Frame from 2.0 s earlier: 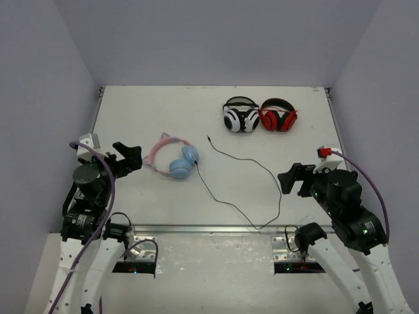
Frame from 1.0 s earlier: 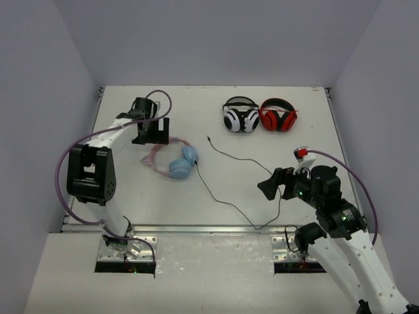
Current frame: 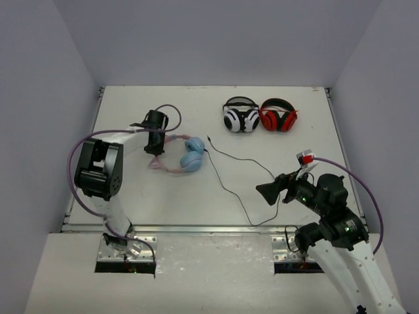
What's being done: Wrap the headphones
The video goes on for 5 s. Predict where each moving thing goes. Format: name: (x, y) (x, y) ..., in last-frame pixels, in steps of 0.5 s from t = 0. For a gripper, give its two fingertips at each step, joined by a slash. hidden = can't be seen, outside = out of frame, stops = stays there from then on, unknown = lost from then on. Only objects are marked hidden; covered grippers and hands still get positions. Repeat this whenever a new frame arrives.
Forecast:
pink and blue cat-ear headphones: (178, 154) (176, 147) (176, 143) (177, 137) (184, 152) (219, 190) (223, 193) (224, 190) (226, 182) (230, 174) (231, 166)
black headphone cable: (242, 184) (242, 183) (239, 179) (238, 171) (244, 159) (244, 174) (244, 177) (243, 176) (241, 171) (242, 165) (239, 159)
robot's left gripper: (155, 154)/(157, 154) (142, 140)/(144, 140) (152, 145)/(154, 145) (146, 130)/(148, 130) (159, 146)/(161, 146) (200, 175)/(201, 176) (205, 177)/(206, 178) (207, 172)/(208, 173) (205, 161)/(207, 162) (206, 155)/(208, 156) (209, 147)/(211, 148)
robot's right gripper: (257, 186)/(275, 178) (234, 188)/(245, 179) (213, 191)/(219, 180) (227, 194)/(227, 194) (248, 147)/(248, 147) (237, 158)/(237, 158) (237, 158)/(238, 157) (237, 159)/(237, 159) (234, 148)/(234, 147) (245, 138)/(245, 137) (242, 140)/(243, 139)

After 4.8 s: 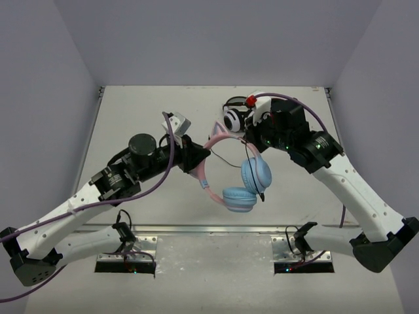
pink and blue cat-ear headphones: (232, 169) (229, 158) (221, 131) (223, 89) (221, 56) (208, 50) (199, 54) (194, 82) (201, 122) (208, 142) (212, 148)
black headphone cable: (241, 162) (234, 154) (228, 132) (229, 107) (226, 95) (219, 96) (210, 101) (205, 125) (211, 141) (220, 146) (225, 150)
robot's left gripper: (209, 150)/(210, 152) (203, 133)/(204, 134) (190, 106)/(192, 107) (183, 78)/(185, 78) (181, 55)/(184, 54) (159, 48)/(162, 47) (161, 59)/(164, 58) (157, 81)/(160, 80) (171, 124)/(174, 124) (178, 141)/(180, 141) (182, 143)/(184, 143)
robot's right gripper: (243, 139)/(243, 139) (231, 142)/(231, 141) (216, 142)/(216, 141) (209, 151)/(210, 151) (212, 160)/(212, 160) (211, 171)/(212, 170) (199, 175)/(199, 175) (193, 171)/(193, 170) (203, 135)/(203, 134) (220, 120)/(221, 119) (238, 111)/(239, 110)

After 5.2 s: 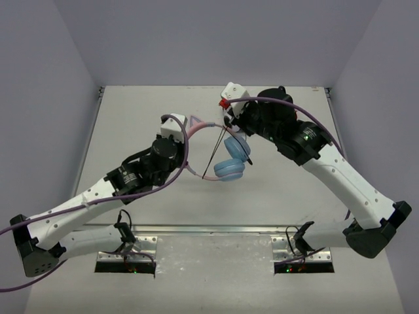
pink and blue cat-ear headphones: (217, 151) (215, 153) (213, 153) (210, 151) (212, 138) (207, 112) (204, 88) (203, 80) (198, 88) (195, 102) (200, 107)
black headphone cable: (227, 150) (224, 150) (222, 150) (219, 151) (217, 140) (213, 118) (212, 105) (209, 103) (202, 108) (202, 119) (204, 122)
robot's left gripper: (185, 142)/(187, 143) (183, 141)/(185, 142) (182, 138)/(184, 139) (178, 126)/(181, 128) (178, 118)/(181, 119) (163, 87)/(166, 88) (157, 75)/(161, 75) (160, 74)/(163, 73) (158, 88)/(160, 86) (157, 103)/(160, 102) (163, 104)/(166, 103)
robot's right gripper: (236, 113)/(237, 113) (231, 117)/(232, 117) (230, 119)/(230, 118) (227, 117)/(228, 115) (217, 125)/(218, 123) (209, 137)/(210, 136) (196, 161)/(196, 160) (185, 171)/(185, 170) (177, 178)/(178, 177) (196, 181)/(197, 180) (201, 175)/(201, 174)

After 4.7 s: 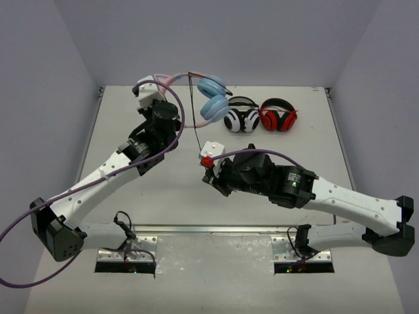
pink and blue cat-ear headphones: (194, 100) (204, 114) (210, 143) (215, 165) (214, 166) (214, 166) (213, 166) (210, 164) (209, 158) (209, 151) (198, 137)
black headphone cable: (201, 116) (207, 127) (212, 149) (217, 166) (216, 167) (217, 167) (216, 165) (213, 163) (212, 157) (212, 150) (203, 135)
robot's left gripper: (158, 102)/(160, 101) (169, 117)/(172, 116) (184, 137)/(186, 137) (189, 151)/(191, 152) (184, 157)/(186, 157) (185, 156)/(188, 157) (183, 153)/(185, 154) (181, 146)/(183, 147) (177, 140)/(179, 141) (175, 135)/(177, 136) (168, 126)/(171, 126)
robot's right gripper: (202, 180)/(203, 179) (201, 173)/(201, 172) (212, 170)/(212, 169) (219, 145)/(219, 144) (216, 135)/(216, 134) (224, 134)/(224, 133) (228, 130)/(229, 127) (229, 132)/(229, 130) (229, 130)/(232, 124) (241, 125)/(248, 116) (260, 120)/(279, 113)

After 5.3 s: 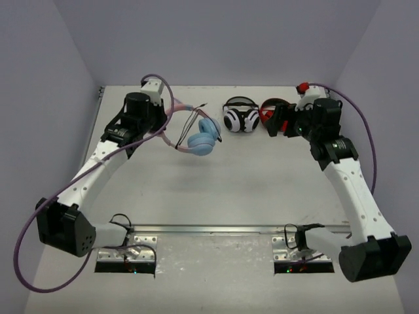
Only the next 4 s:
pink and blue cat-ear headphones: (191, 128) (178, 119) (187, 122) (192, 119) (199, 118) stops
black headphone cable: (196, 125) (185, 117) (190, 121) (196, 117) (202, 113) stops
robot's left gripper: (164, 117)/(167, 117) (168, 101)/(169, 102) (181, 102)/(182, 103) (188, 104)/(188, 105) (195, 93)/(198, 100) (183, 73)/(196, 88) (108, 81)/(132, 68) (98, 156)/(123, 144) unknown
robot's right gripper: (265, 123)/(288, 120) (256, 166)/(273, 159) (253, 178)/(266, 170) (253, 179)/(266, 171) (252, 183)/(264, 176) (250, 184)/(263, 178) (276, 156)/(300, 157) (279, 168)/(304, 167) unknown

